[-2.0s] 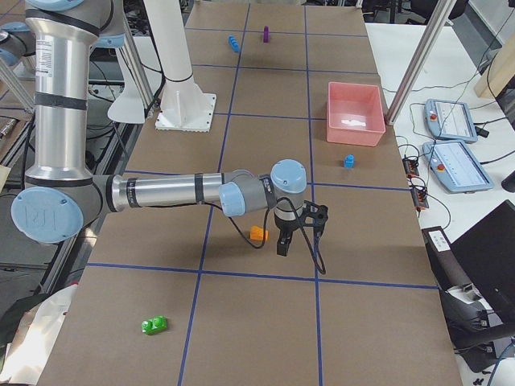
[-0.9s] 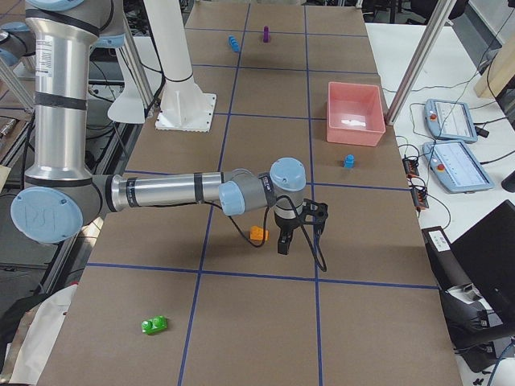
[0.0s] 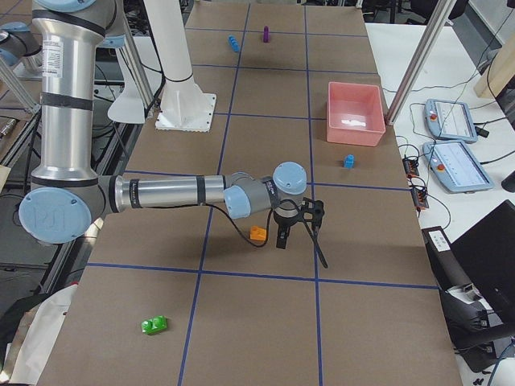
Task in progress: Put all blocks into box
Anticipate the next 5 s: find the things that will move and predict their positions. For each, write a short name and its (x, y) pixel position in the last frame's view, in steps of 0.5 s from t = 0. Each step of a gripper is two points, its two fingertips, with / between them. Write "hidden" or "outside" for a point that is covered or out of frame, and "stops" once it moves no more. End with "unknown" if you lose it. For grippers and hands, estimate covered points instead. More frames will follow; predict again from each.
long blue block: (233, 43) (233, 43) (233, 43) (233, 43) (233, 43) (233, 43) (239, 44) (249, 45) (259, 46) (283, 52) (316, 62)
robot's left gripper: (300, 1)/(297, 5) (292, 17)/(287, 20) (271, 34)/(262, 37) (249, 43)/(236, 46) (240, 42)/(228, 45) (239, 43)/(227, 46) (237, 45)/(229, 46) (236, 46)/(232, 47) (255, 46)/(251, 47) (284, 43)/(280, 45) (322, 50)/(319, 54)
robot's right gripper: (287, 220)/(282, 244) (284, 214)/(282, 238) (274, 223)/(273, 247) (263, 232)/(264, 257) (259, 235)/(259, 260) (245, 247)/(245, 273) (216, 267)/(216, 295) (184, 288)/(183, 317) (163, 305)/(161, 336) (151, 312)/(149, 343) (151, 314)/(149, 339)

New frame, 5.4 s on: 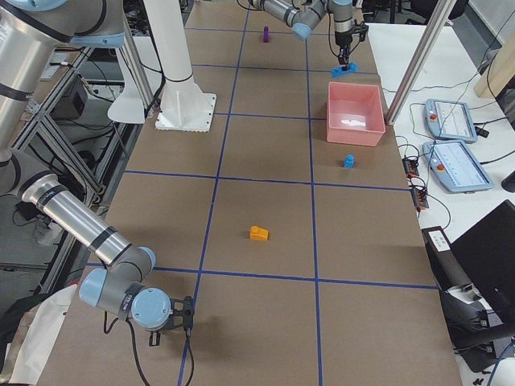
long blue block: (344, 70) (345, 82) (346, 94) (348, 106) stops
purple block: (266, 35) (266, 35) (266, 35) (266, 35) (266, 35) (266, 35) (266, 35) (266, 35) (267, 35) (275, 38) (298, 47)
green block: hidden hidden hidden (338, 192) (345, 153) (352, 113) (349, 114) (347, 120) stops
robot's left gripper: (346, 68)/(344, 71) (354, 78)/(354, 81) (355, 78)/(353, 86) (349, 68)/(343, 76) (326, 51)/(316, 58) (299, 36)/(287, 41) (274, 23)/(261, 27) (270, 32)/(258, 34) (270, 38)/(261, 39) (275, 41)/(270, 42) (301, 50)/(297, 52)
robot's right gripper: (159, 316)/(158, 327) (198, 299)/(199, 310) (266, 264)/(266, 275) (336, 188)/(335, 197) (357, 127)/(356, 134) (351, 106)/(349, 112) (350, 96)/(344, 110) (352, 96)/(347, 113) (351, 107)/(346, 125) (347, 120)/(342, 139) (322, 170)/(319, 191)

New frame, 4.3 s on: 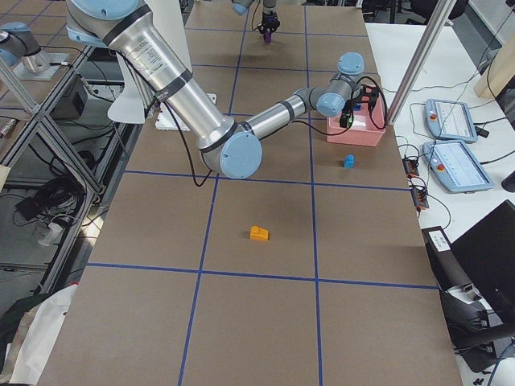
purple block: (267, 35) (290, 44) (313, 52) (333, 59) (345, 64) (351, 74) (355, 81) hidden hidden (357, 111) hidden
orange block: (259, 234) (259, 234) (259, 234) (259, 234) (259, 234) (260, 230) (277, 210) (329, 155) (349, 132) (354, 124) hidden
robot's left gripper: (270, 39)/(265, 40) (292, 47)/(287, 49) (318, 56)/(315, 59) (337, 62)/(336, 65) (348, 65)/(347, 69) (357, 71)/(357, 74) (357, 83)/(357, 88) (354, 71)/(354, 80) (351, 42)/(348, 51) (339, 15)/(334, 23) (333, 9)/(329, 16)
robot's right gripper: (349, 112)/(344, 130) (334, 151)/(330, 171) (300, 199)/(297, 220) (274, 222)/(271, 244) (266, 220)/(263, 241) (259, 226)/(257, 241) (268, 214)/(267, 222) (326, 156)/(325, 163) (365, 119)/(364, 125) (361, 108)/(359, 115) (366, 111)/(364, 126)

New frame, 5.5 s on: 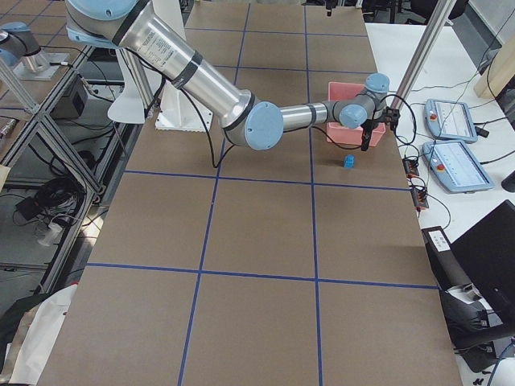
small blue block: (348, 161) (348, 161) (348, 161) (349, 154) (351, 141) (353, 128) (354, 123) stops
robot's left gripper: (333, 10)/(328, 17) (333, 10)/(329, 17) (333, 10)/(328, 17) (324, 8)/(320, 14) outside/(301, 6) outside/(284, 3) outside/(280, 1) stops
robot's right gripper: (364, 138)/(362, 154) (352, 153)/(350, 168) (345, 161)/(345, 172) (359, 149)/(358, 155) (364, 111)/(362, 117) (357, 102)/(355, 109) (356, 113)/(353, 129) (326, 171)/(325, 193) (292, 219)/(293, 245) (284, 226)/(284, 254) (279, 233)/(278, 261)

